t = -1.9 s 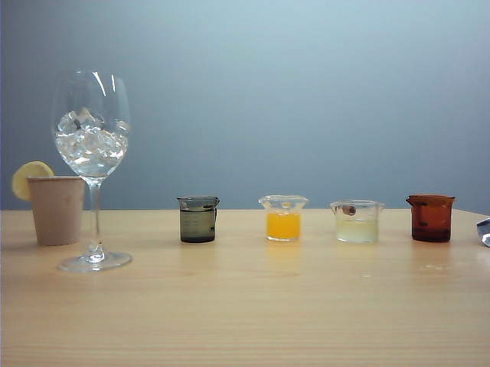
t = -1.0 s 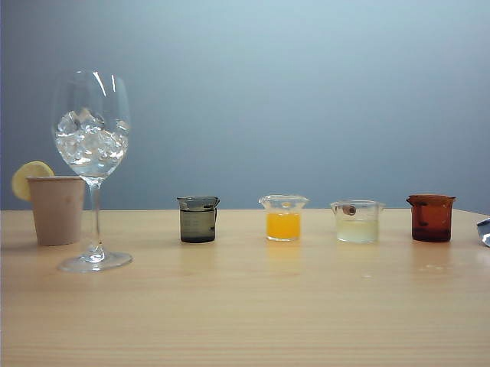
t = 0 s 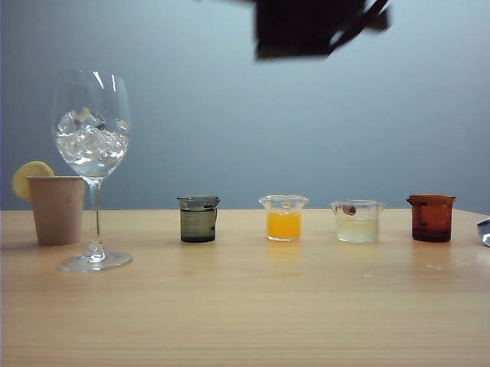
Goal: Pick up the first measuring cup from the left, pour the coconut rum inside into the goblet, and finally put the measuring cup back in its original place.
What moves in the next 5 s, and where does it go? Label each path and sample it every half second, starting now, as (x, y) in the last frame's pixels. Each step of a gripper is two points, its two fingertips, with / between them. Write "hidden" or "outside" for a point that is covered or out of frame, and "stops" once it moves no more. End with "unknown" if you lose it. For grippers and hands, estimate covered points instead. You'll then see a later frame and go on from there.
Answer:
smoky gray measuring cup: (198, 219) (198, 219) (198, 219) (198, 219) (198, 219) (198, 219) (187, 205) (191, 166) (187, 104) (178, 45) (167, 27)
robot's right gripper: (260, 54)/(262, 55) (198, 175)/(199, 175) (155, 204)/(219, 208) (171, 214)/(226, 219) (176, 222)/(230, 226) (186, 224)/(216, 227) (166, 210)/(197, 210) (174, 174)/(205, 176) (169, 102)/(200, 109) (154, 52)/(186, 66) (143, 34)/(173, 46)

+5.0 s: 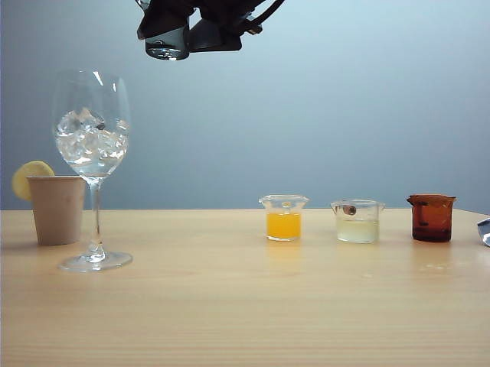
smoky gray measuring cup: (166, 26) (158, 31) (152, 37) (144, 41) (143, 44) (146, 47) (148, 47) (145, 40) (136, 37) (132, 40) (139, 48)
robot's right gripper: (142, 34)/(172, 46) (134, 42)/(164, 53) (128, 50)/(157, 57) (127, 59)/(155, 62) (127, 61)/(152, 57) (131, 64)/(154, 56) (133, 67)/(157, 56) (134, 64)/(157, 55) (122, 52)/(144, 43) (127, 66)/(147, 54) (133, 71)/(151, 56)

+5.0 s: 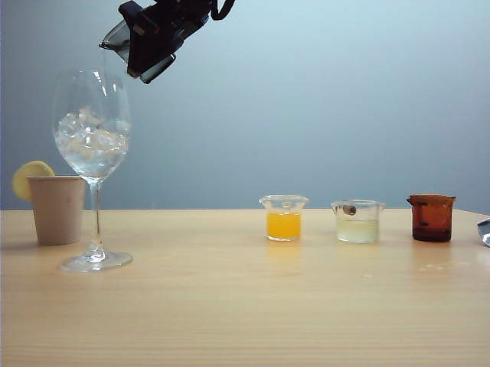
smoky gray measuring cup: (139, 48) (144, 52) (145, 51) (145, 48) (145, 46) (145, 42) (146, 39) (148, 35) (135, 27) (127, 25) (116, 27)
robot's right gripper: (133, 71)/(151, 56) (142, 76)/(158, 59) (141, 75)/(155, 55) (144, 74)/(154, 52) (146, 73)/(153, 50) (147, 69)/(153, 45) (149, 68)/(152, 43) (154, 66)/(156, 39) (142, 57)/(143, 28) (136, 56)/(133, 26) (124, 59)/(116, 28)

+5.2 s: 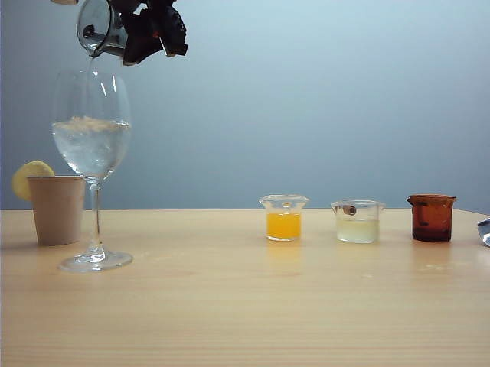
smoky gray measuring cup: (112, 28) (109, 29) (105, 30) (119, 33) (161, 41) (193, 96) (201, 157) (202, 191) (200, 208) (193, 219) (184, 219)
robot's right gripper: (126, 59)/(115, 27) (126, 59)/(109, 25) (123, 57)/(103, 23) (121, 55)/(109, 22) (153, 58)/(173, 46) (179, 110)/(204, 109) (178, 166)/(209, 168) (178, 200)/(211, 201) (185, 213)/(216, 213) (176, 227)/(207, 227) (160, 229)/(207, 228)

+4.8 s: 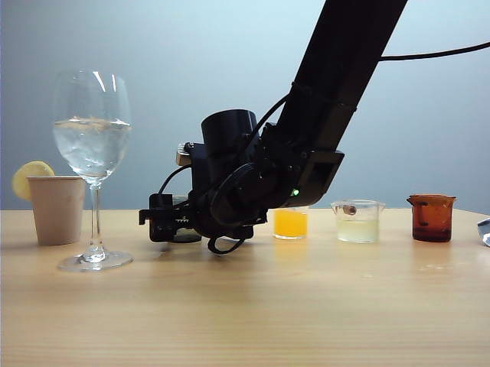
robot's right gripper: (164, 228)/(209, 228) (157, 229)/(209, 228) (164, 229)/(215, 230) (162, 223)/(208, 225) (155, 227)/(207, 229) (175, 224)/(230, 226) (243, 140)/(245, 141) outside outside outside outside

